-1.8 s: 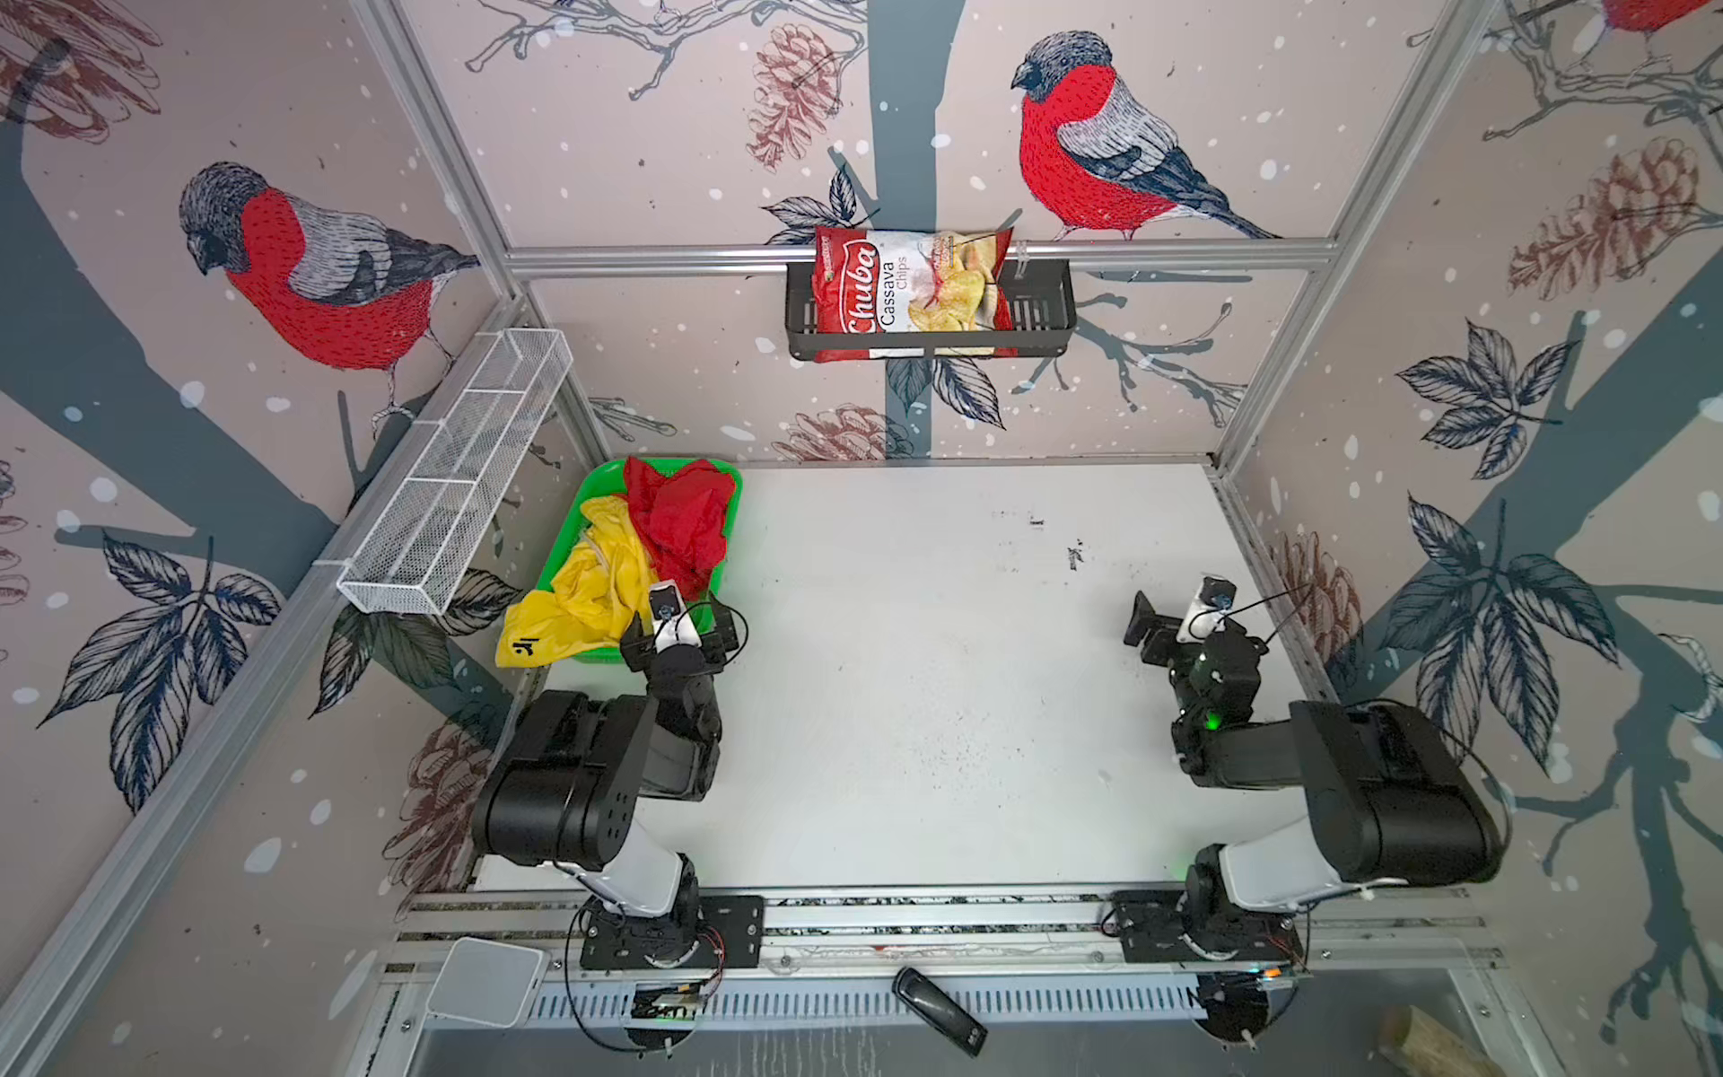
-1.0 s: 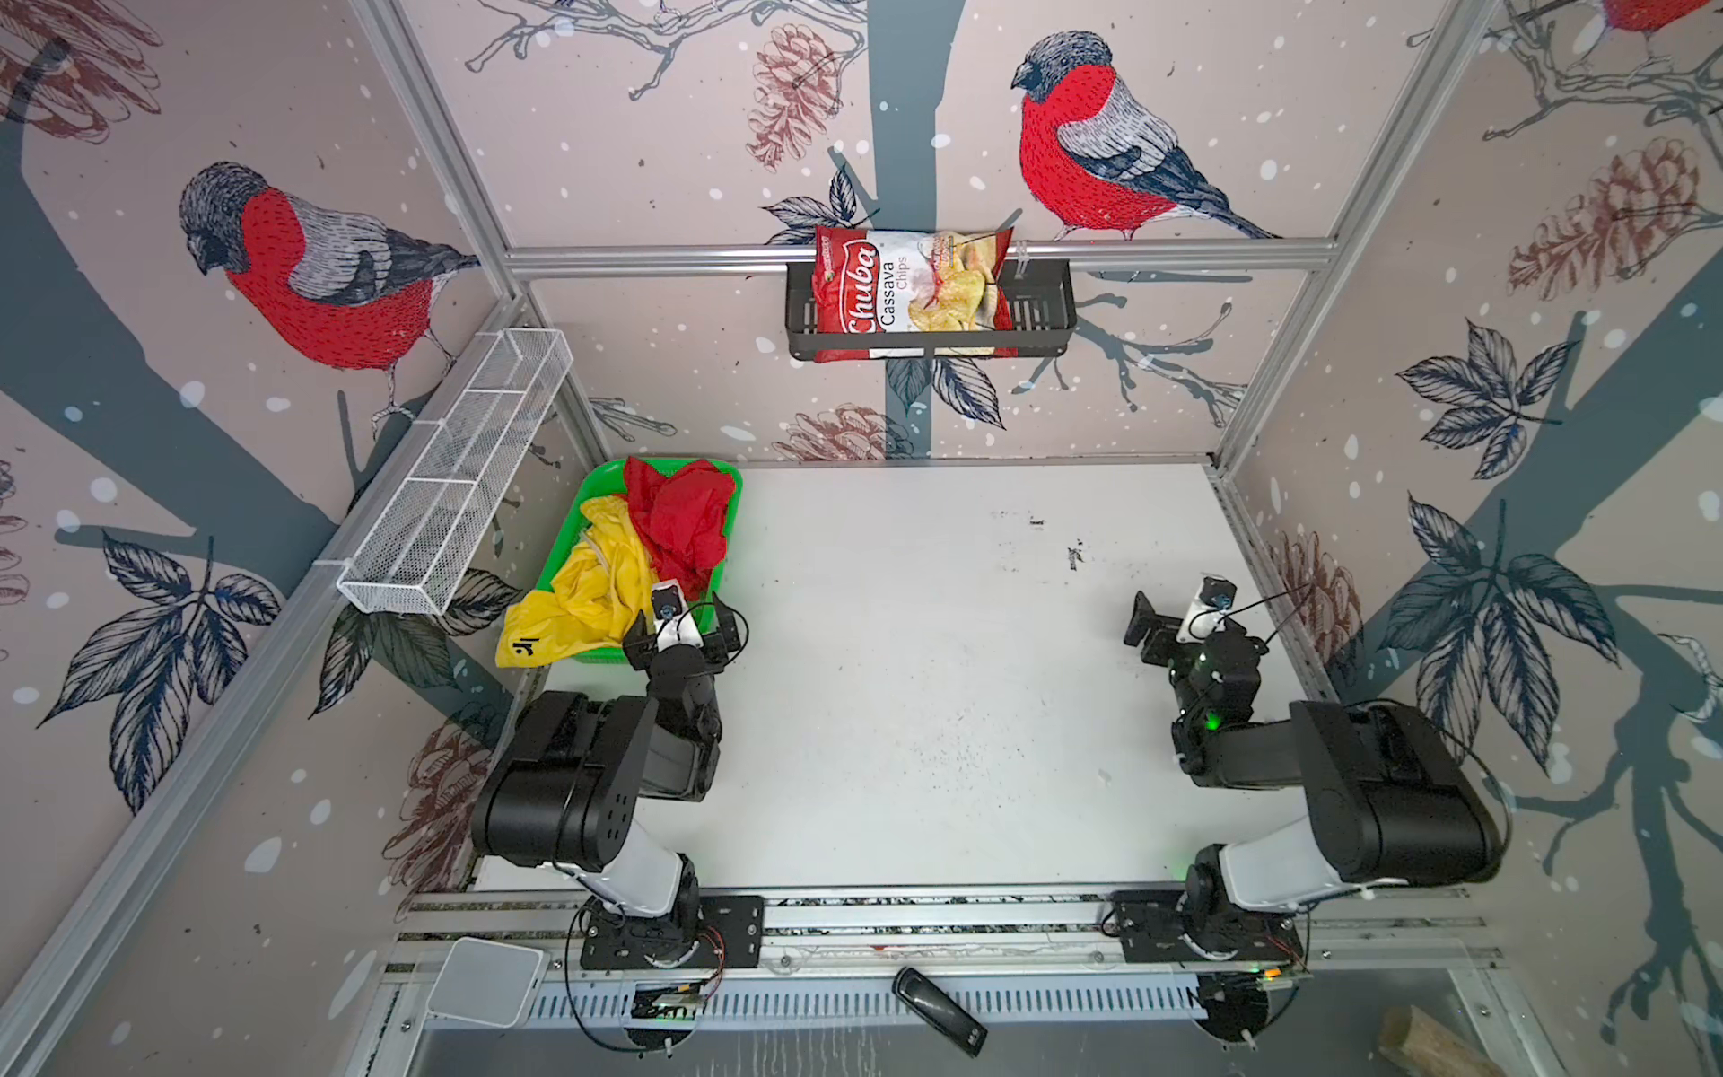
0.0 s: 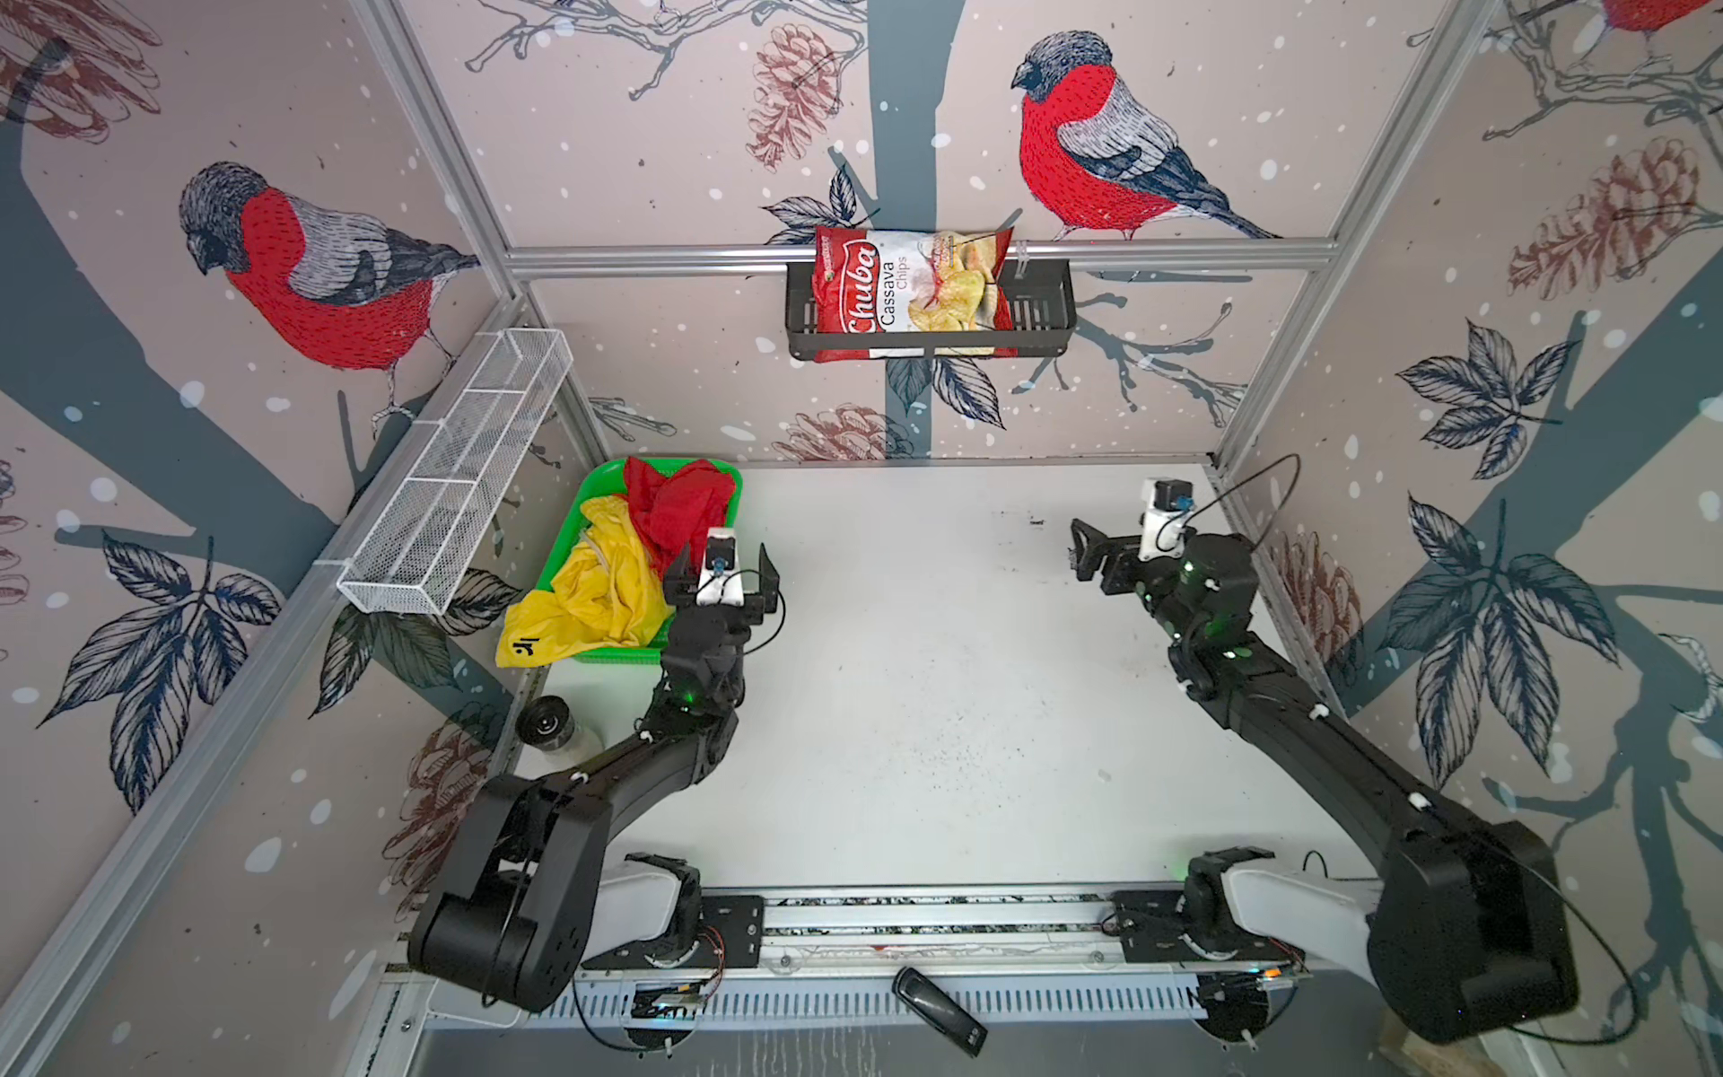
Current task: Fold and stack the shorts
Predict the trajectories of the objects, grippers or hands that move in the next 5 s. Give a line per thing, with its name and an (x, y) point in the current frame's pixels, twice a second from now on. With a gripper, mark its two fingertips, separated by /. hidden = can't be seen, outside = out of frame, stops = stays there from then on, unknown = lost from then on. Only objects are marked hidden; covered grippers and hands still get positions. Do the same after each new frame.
red shorts: (681, 522) (681, 524) (681, 527) (686, 499) (700, 412) (816, 435) (927, 584) (953, 652) (953, 652) (934, 644) (920, 640)
left gripper: (681, 552)/(762, 544) (711, 510)/(730, 519) (726, 486)/(713, 500) (697, 444)/(692, 455) (685, 376)/(684, 388) (780, 401)/(777, 413) (851, 507)/(845, 522) (836, 571)/(830, 595) (813, 589)/(808, 619) (792, 579)/(793, 614) (776, 580)/(783, 618)
right gripper: (1074, 520)/(1082, 568) (963, 528)/(975, 573) (884, 535)/(901, 576) (874, 521)/(895, 564) (877, 498)/(899, 544) (951, 481)/(968, 537) (1025, 525)/(1035, 584) (958, 616)/(970, 664) (878, 676)/(892, 710) (948, 602)/(958, 626) (990, 543)/(999, 563)

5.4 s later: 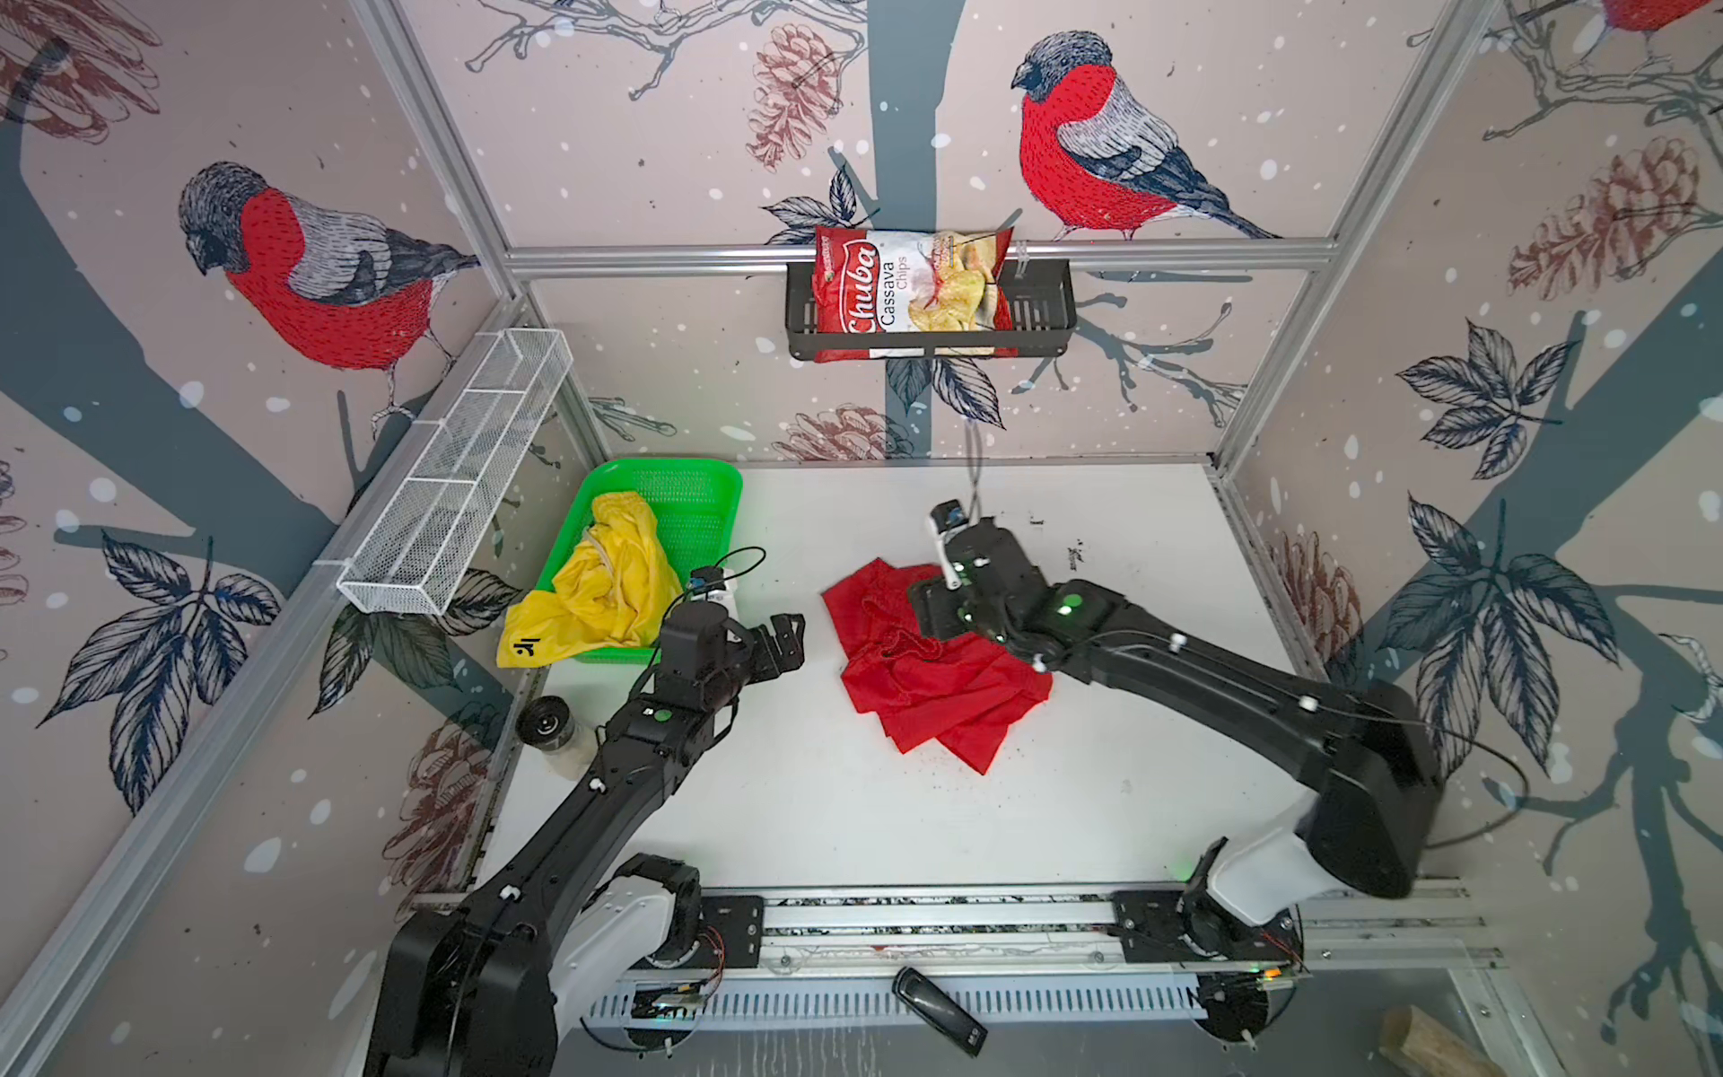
red shorts: (937, 660) (938, 660) (939, 660) (929, 645) (915, 626) (907, 613) (917, 622) (928, 630) (933, 635) (933, 632) (949, 619)
left gripper: (802, 617)/(802, 646) (839, 639)/(834, 662) (876, 661)/(866, 678) (884, 618)/(875, 633) (885, 559)/(878, 573) (890, 522)/(883, 537) (909, 576)/(898, 595) (928, 630)/(912, 654) (941, 669)/(923, 694) (941, 675)/(925, 698) (912, 646)/(898, 672)
right gripper: (913, 595)/(926, 630) (940, 600)/(951, 632) (967, 605)/(975, 635) (962, 604)/(972, 633) (950, 602)/(961, 630) (946, 607)/(960, 634) (980, 642)/(993, 668) (1014, 677)/(1027, 701) (1032, 690)/(1045, 714) (1030, 665)/(1040, 685) (1049, 613)/(1057, 630)

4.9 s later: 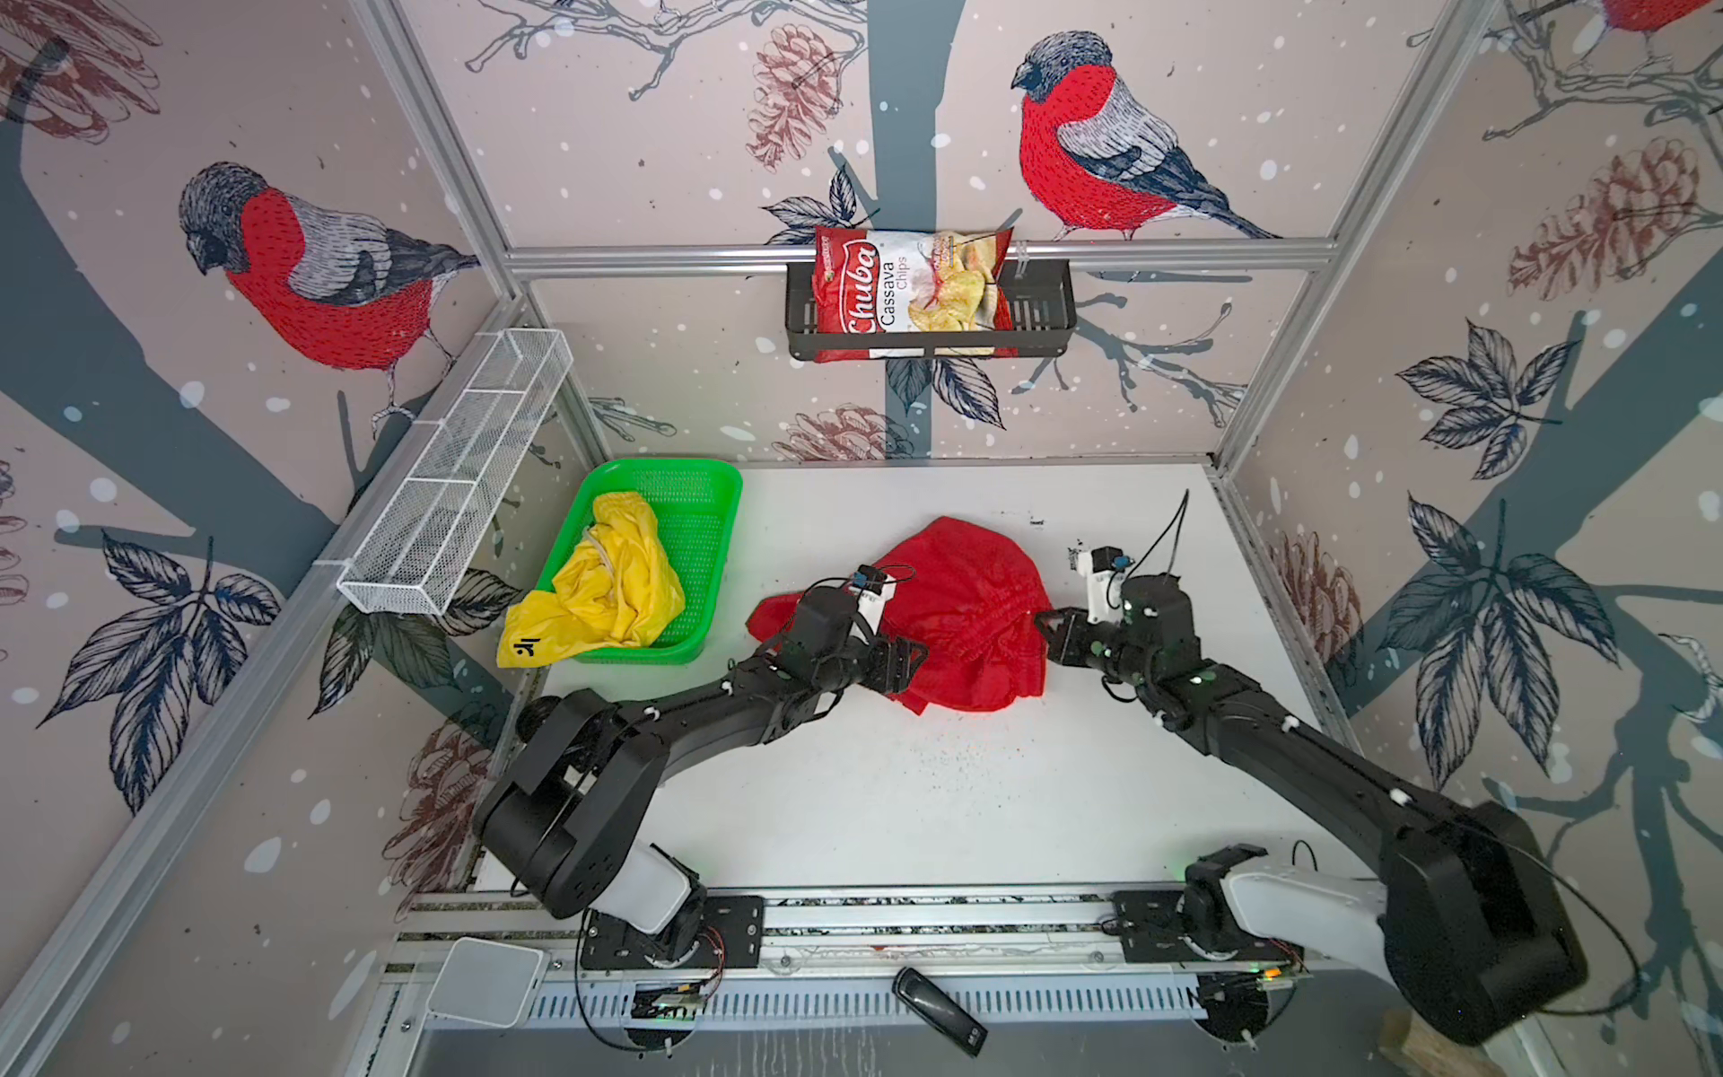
red shorts: (940, 619) (988, 617) (981, 614) stops
left gripper: (926, 652)/(910, 679) (853, 622)/(848, 646) (847, 610)/(840, 633) (840, 597)/(832, 619) (879, 608)/(870, 627) (948, 634)/(938, 648) (1017, 660)/(1007, 670) (1044, 659)/(1033, 668) (1042, 641)/(1031, 652) (1036, 638)/(1022, 651) (1015, 617)/(993, 635)
right gripper: (1037, 619)/(1044, 635) (1101, 587)/(1109, 609) (1102, 616)/(1104, 639) (1103, 645)/(1098, 669) (1108, 654)/(1108, 683) (1114, 650)/(1127, 687) (1120, 645)/(1147, 691) (1112, 646)/(1143, 695) (1093, 649)/(1123, 700) (1068, 639)/(1087, 675) (1066, 646)/(1080, 665)

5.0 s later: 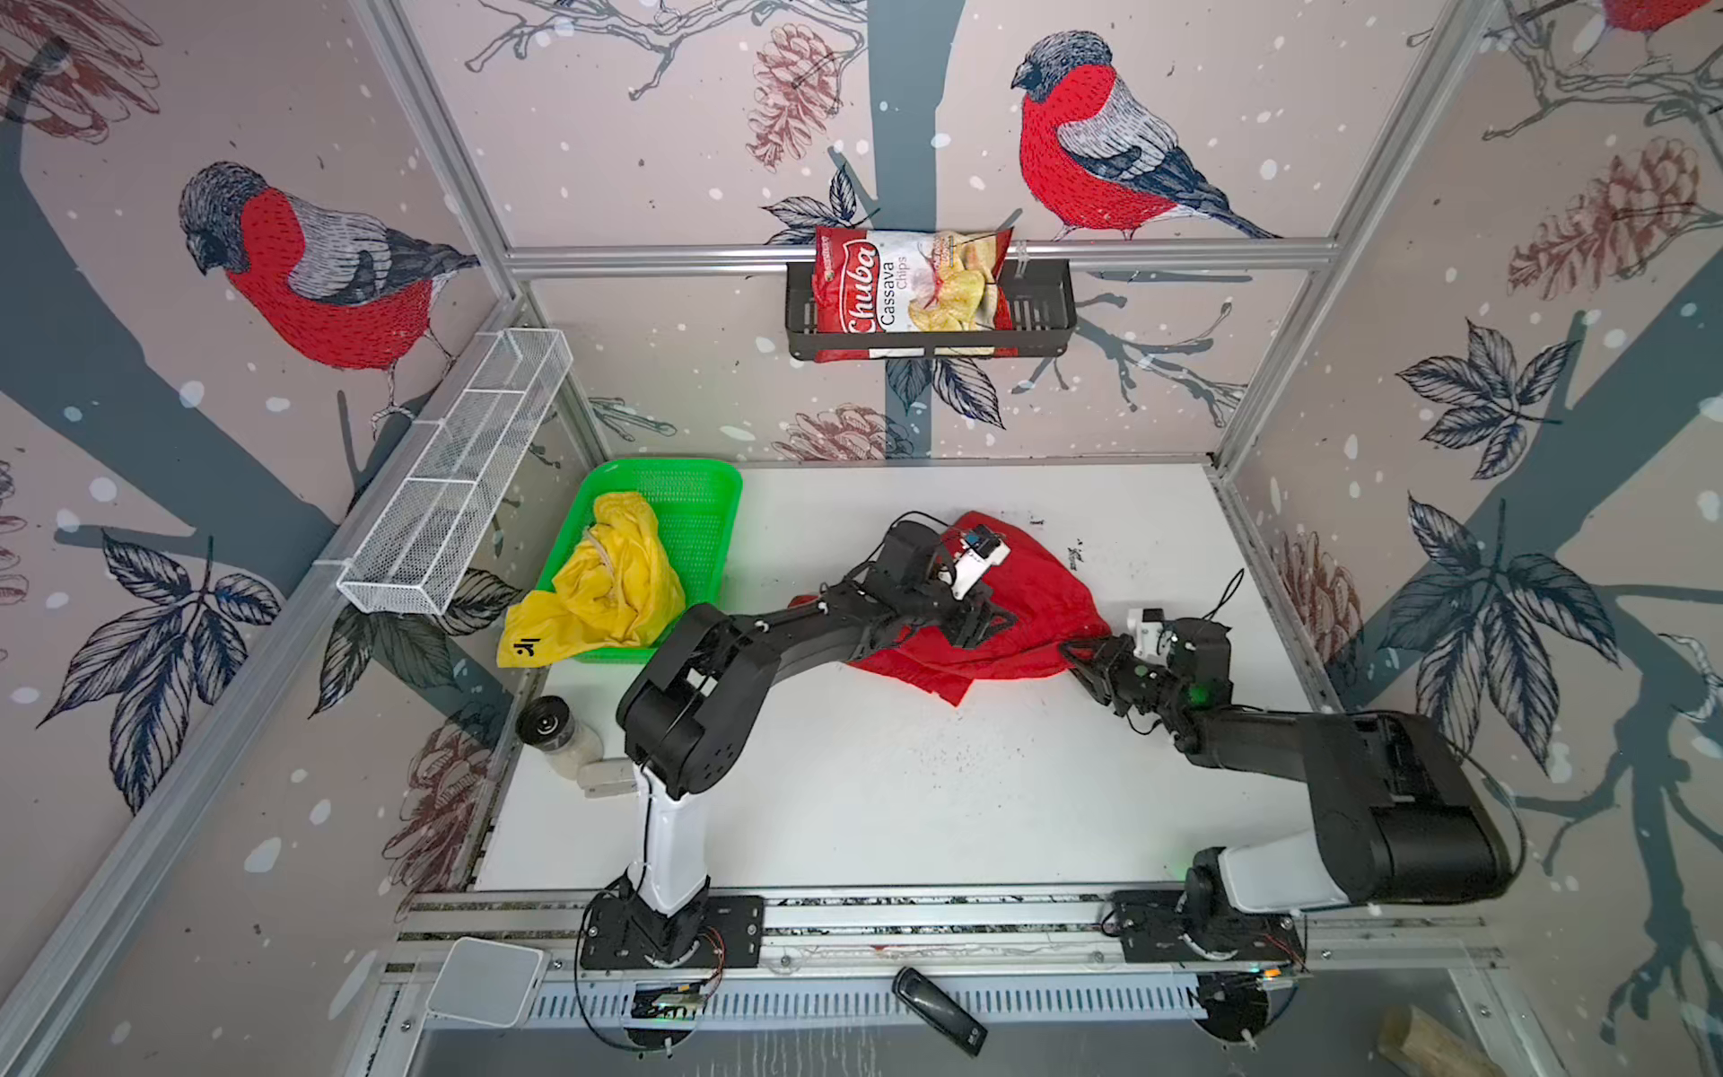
red shorts: (969, 609) (997, 609) (1025, 609) (1031, 609) (1016, 596) (1072, 534) (1025, 525) (954, 448) (949, 464) (959, 563) (958, 615)
left gripper: (1015, 617)/(993, 635) (960, 610)/(943, 629) (905, 604)/(893, 623) (889, 616)/(881, 628) (869, 561)/(863, 574) (797, 484)/(790, 500) (765, 439)/(758, 455) (743, 370)/(736, 386) (785, 465)/(780, 480) (835, 635)/(835, 653) (854, 723)/(854, 749)
right gripper: (1066, 646)/(1080, 665) (1100, 621)/(1113, 638) (1135, 595)/(1146, 611) (1141, 590)/(1152, 606) (1176, 529)/(1185, 546) (1232, 439)/(1240, 455) (1168, 392)/(1176, 407) (1100, 318)/(1108, 331) (1097, 435)/(1107, 449) (1097, 594)/(1108, 608) (1097, 645)/(1108, 660)

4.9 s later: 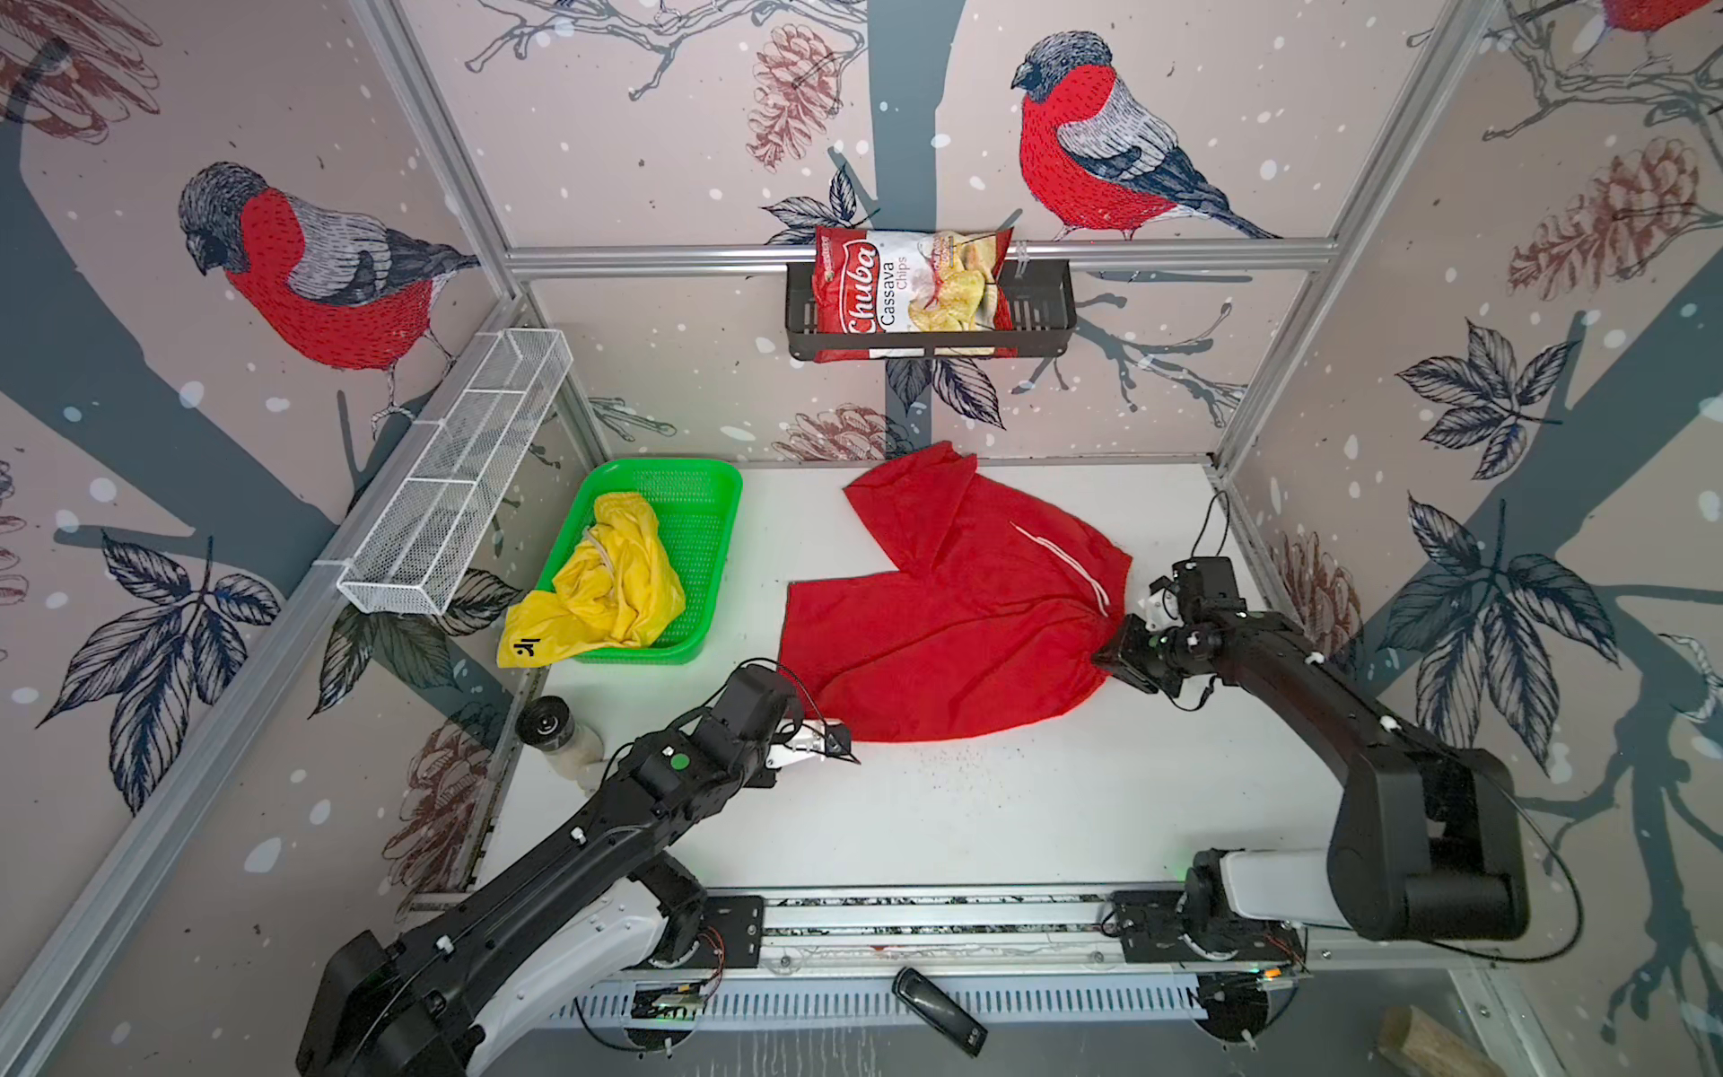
red shorts: (959, 611) (956, 630) (961, 638) (982, 649) (987, 652) stops
left gripper: (851, 735)/(856, 759) (867, 673)/(845, 708) (867, 627)/(859, 662) (886, 619)/(876, 645) (879, 614)/(872, 638) (866, 614)/(860, 638) (856, 619)/(848, 644) (859, 619)/(851, 644) (864, 619)/(856, 644) (867, 622)/(856, 646) (844, 601)/(835, 630)
right gripper: (1096, 654)/(1107, 668) (1101, 609)/(1115, 630) (1088, 679)/(1107, 695) (996, 655)/(1013, 678) (954, 703)/(972, 727) (963, 691)/(983, 715) (993, 555)/(1018, 576) (988, 487)/(1007, 509) (977, 468)/(991, 487) (964, 477)/(977, 495) (929, 474)/(942, 491)

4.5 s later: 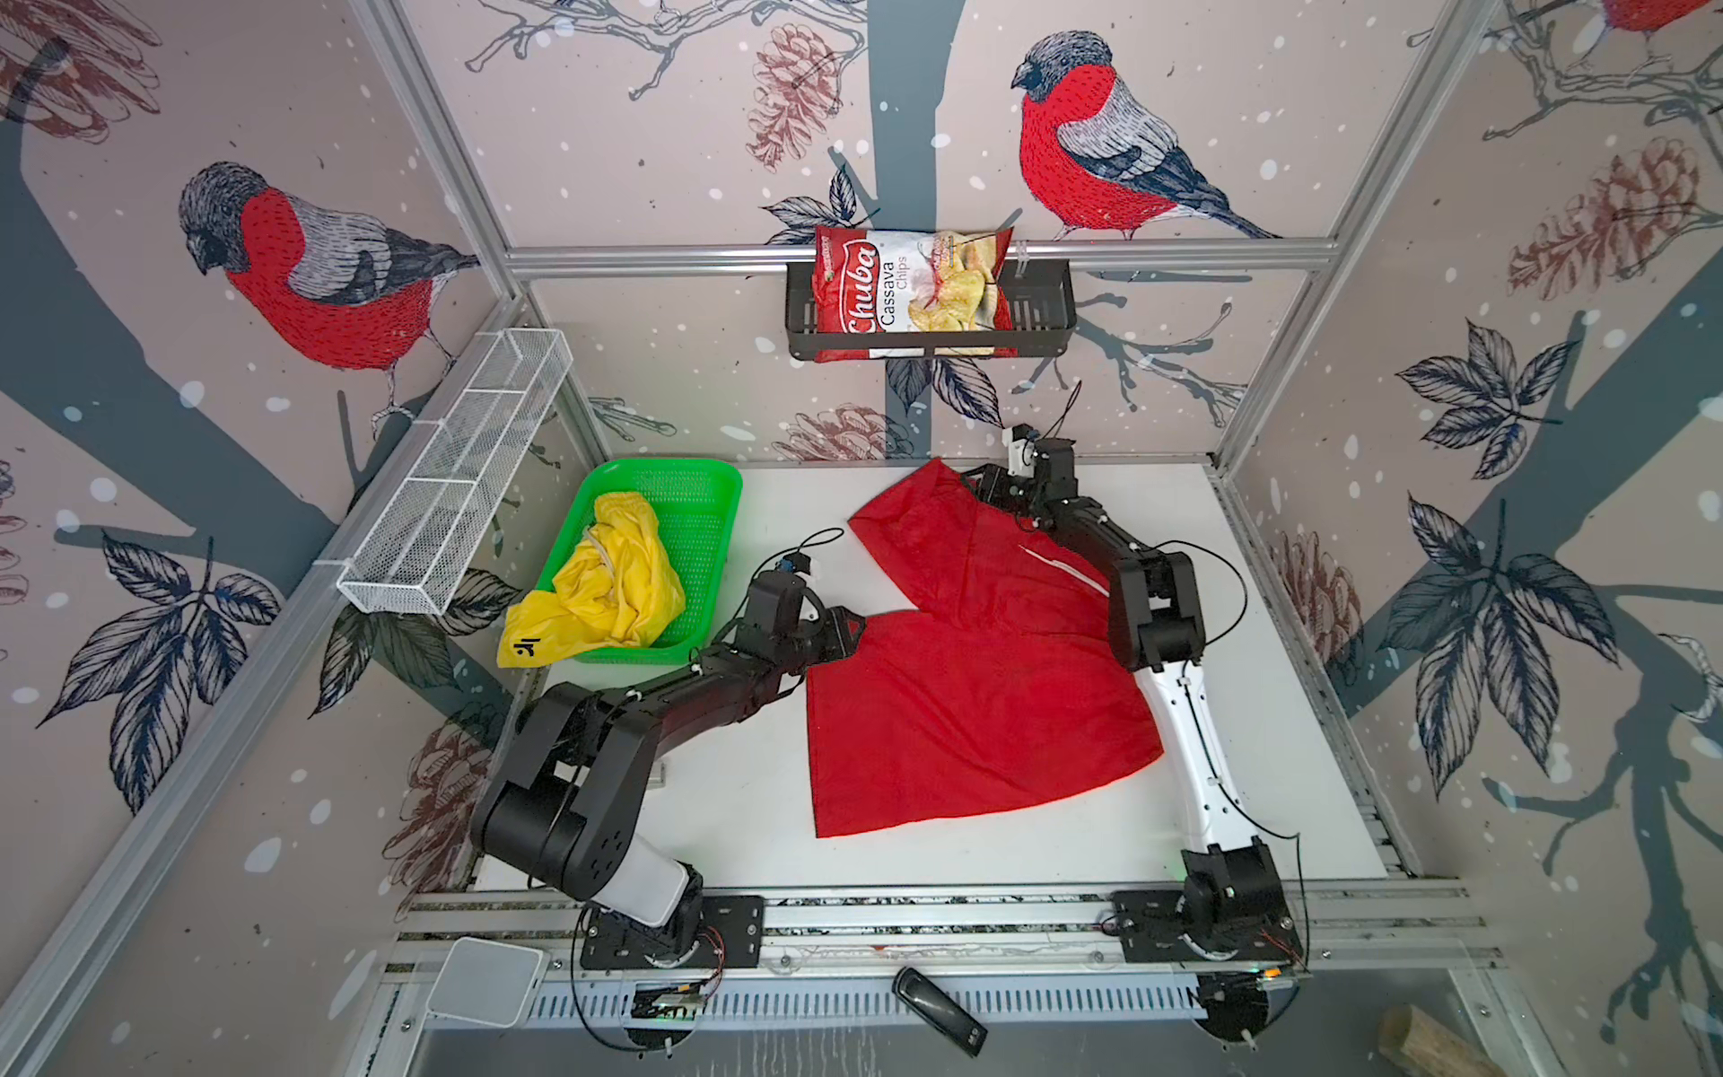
red shorts: (991, 662) (990, 665) (988, 667) (979, 675) (973, 678) (972, 677) (972, 676) (972, 666) (953, 638) stops
left gripper: (867, 622)/(856, 646) (844, 601)/(835, 630) (822, 579)/(813, 613) (793, 569)/(792, 606) (802, 583)/(802, 617) (821, 571)/(818, 596) (841, 551)/(834, 566) (845, 487)/(840, 500) (872, 457)/(865, 479) (847, 537)/(841, 563) (830, 636)/(820, 660)
right gripper: (964, 477)/(977, 495) (929, 474)/(942, 491) (895, 472)/(906, 486) (826, 510)/(837, 523) (866, 493)/(886, 522) (941, 510)/(960, 537) (1021, 538)/(1035, 558) (1041, 551)/(1052, 568) (1038, 562)/(1049, 579) (1003, 591)/(1017, 616) (1024, 654)/(1039, 678)

